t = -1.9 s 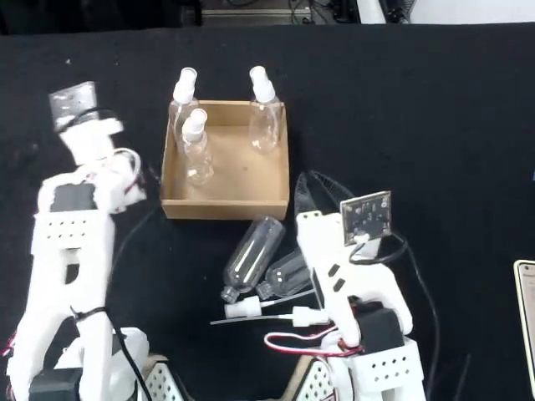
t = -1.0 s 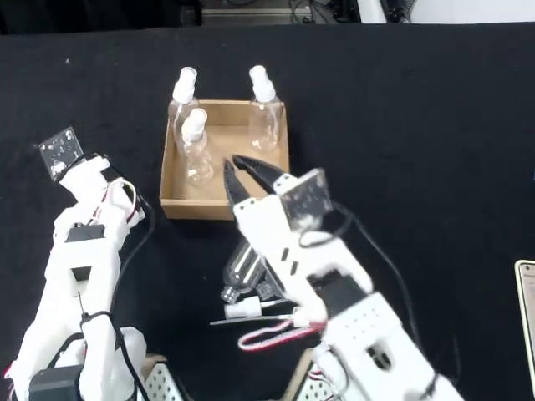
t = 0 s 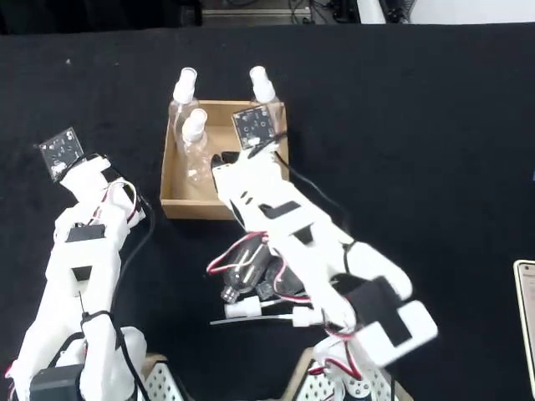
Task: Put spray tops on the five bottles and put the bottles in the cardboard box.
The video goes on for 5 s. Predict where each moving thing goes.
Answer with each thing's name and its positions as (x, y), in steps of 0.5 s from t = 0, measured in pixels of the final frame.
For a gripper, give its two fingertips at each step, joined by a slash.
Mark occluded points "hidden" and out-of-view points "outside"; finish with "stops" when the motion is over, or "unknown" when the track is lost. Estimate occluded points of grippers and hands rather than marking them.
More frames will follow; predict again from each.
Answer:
clear bottle with white spray top: (197, 150) (194, 148) (190, 146) (189, 145) (186, 143) stops
right gripper: (215, 155)/(223, 153) (212, 152)/(220, 150) (209, 150)/(217, 148) (212, 151)/(220, 150) (201, 160)/(209, 157) (196, 164)/(204, 161) (220, 164)/(229, 162) (262, 166)/(271, 164) (288, 182)/(305, 174) (297, 242)/(304, 215) (297, 285)/(291, 247)

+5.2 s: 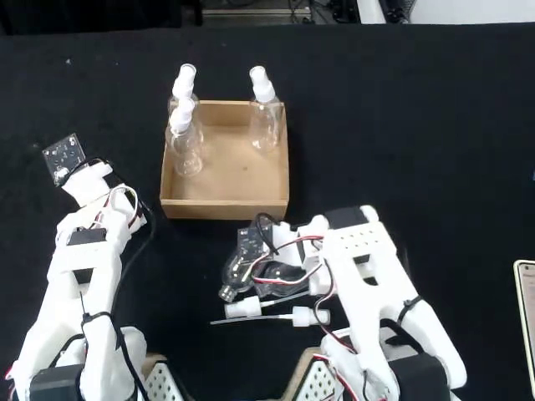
clear plastic bottle: (299, 272) (304, 276) (401, 238) (456, 241) (449, 234) (448, 220) (454, 208) (486, 211) (515, 230) hidden hidden
left gripper: (105, 211)/(115, 206) (105, 211)/(115, 206) (105, 211)/(115, 206) (105, 211)/(115, 206) (105, 211)/(115, 206) (105, 211)/(116, 206) (101, 205)/(117, 200) (112, 189)/(137, 191) (213, 220)/(235, 244) (259, 265)/(272, 292) (298, 301)/(303, 330)
right gripper: (298, 291)/(290, 253) (308, 292)/(303, 259) (396, 254)/(415, 226) (445, 255)/(473, 236) (435, 242)/(466, 231) (434, 226)/(465, 217) (439, 213)/(471, 205) (470, 215)/(502, 205) (501, 234)/(532, 225) outside outside

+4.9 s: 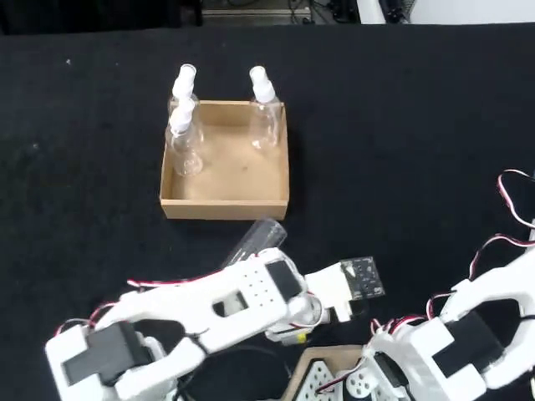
clear plastic bottle: hidden hidden hidden hidden hidden (530, 240) (443, 223) (334, 203) (268, 191) stops
white spray top with tube: hidden hidden hidden hidden hidden hidden hidden hidden (206, 63) (225, 75) (210, 68)
left gripper: (297, 301)/(301, 331) (304, 301)/(313, 328) (306, 305)/(312, 326) (307, 309)/(311, 325) (301, 288)/(306, 302) (285, 195)/(295, 207) (247, 132)/(267, 138) (204, 81)/(236, 79) (187, 54)/(225, 49) (207, 60)/(246, 62) (191, 53)/(230, 54)
right gripper: outside outside outside outside outside (516, 242)/(533, 234) (424, 224)/(450, 212) (310, 200)/(343, 184) (240, 187)/(278, 167) stops

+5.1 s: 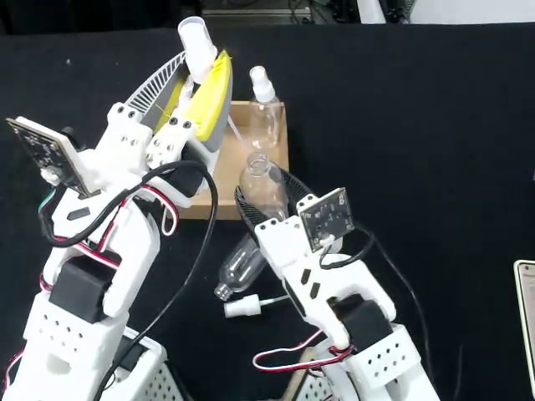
clear plastic bottle: (266, 193) (266, 193) (266, 193) (266, 193) (266, 193) (293, 186) (371, 169) (368, 147) (433, 155) (443, 162) (443, 167)
white spray top with tube: (205, 65) (219, 74) (229, 74) (240, 74) (242, 149) (289, 147) (383, 127) (376, 104) (449, 118) (457, 126) (456, 133)
left gripper: (186, 51)/(225, 51) (201, 59)/(240, 60) (212, 58)/(250, 59) (223, 57)/(259, 58) (254, 79)/(295, 93) (248, 77)/(289, 89) (97, 45)/(142, 42) (41, 115)/(74, 102) (69, 165)/(97, 153) (73, 177)/(99, 162) (74, 179)/(99, 164)
right gripper: (237, 187)/(274, 167) (237, 187)/(274, 167) (237, 187)/(274, 167) (237, 187)/(274, 167) (237, 187)/(274, 167) (267, 173)/(308, 159) (348, 140)/(396, 140) (344, 129)/(389, 126) (414, 139)/(454, 143) (424, 141)/(462, 150) (424, 145)/(462, 154)

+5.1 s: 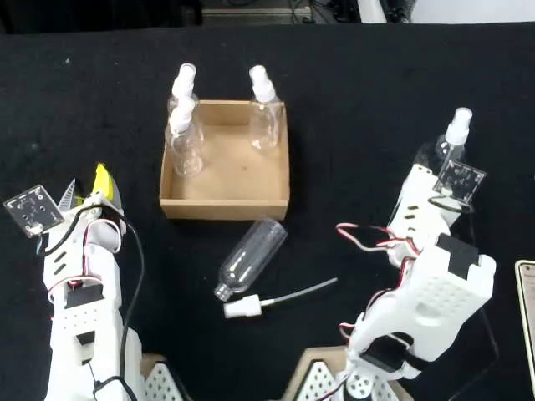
clear plastic bottle: (442, 168) (442, 169) (447, 170) (450, 176) (451, 178) (451, 178) (451, 178) (450, 178) (446, 180) stops
white spray top with tube: (456, 134) (455, 134) (461, 136) (464, 147) (464, 151) (466, 150) (466, 150) (464, 151) (457, 153) stops
left gripper: (74, 179)/(99, 164) (75, 179)/(100, 164) (85, 176)/(110, 162) stops
right gripper: (424, 145)/(461, 155) (424, 145)/(464, 154) (428, 147)/(476, 157) (436, 145)/(488, 162) (438, 146)/(489, 165) (435, 150)/(485, 170) (437, 147)/(485, 164) (438, 144)/(483, 158) (434, 145)/(472, 156) (435, 147)/(475, 159) (434, 150)/(473, 161)

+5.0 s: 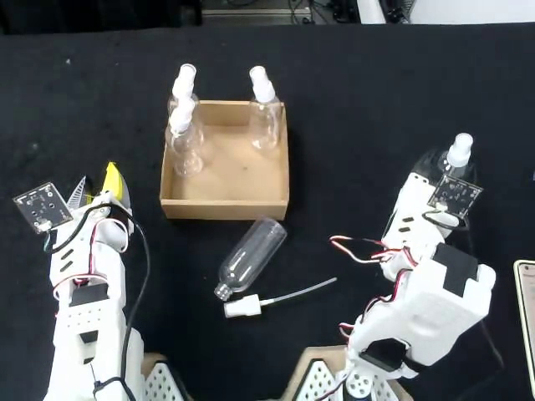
clear plastic bottle: (446, 183) (444, 185) (349, 150) (264, 155) (255, 156) (254, 162) (255, 163) stops
white spray top with tube: (457, 156) (452, 158) (353, 117) (257, 122) (249, 124) (248, 131) (249, 132) (253, 130) (251, 134) (258, 132) (257, 134)
right gripper: (434, 150)/(473, 161) (429, 150)/(468, 161) (328, 121)/(373, 119) (237, 129)/(272, 117) (230, 129)/(262, 117) (229, 134)/(260, 123) (230, 135)/(260, 124) (233, 134)/(265, 121) (231, 139)/(263, 125) (234, 140)/(273, 126) (234, 142)/(273, 125)

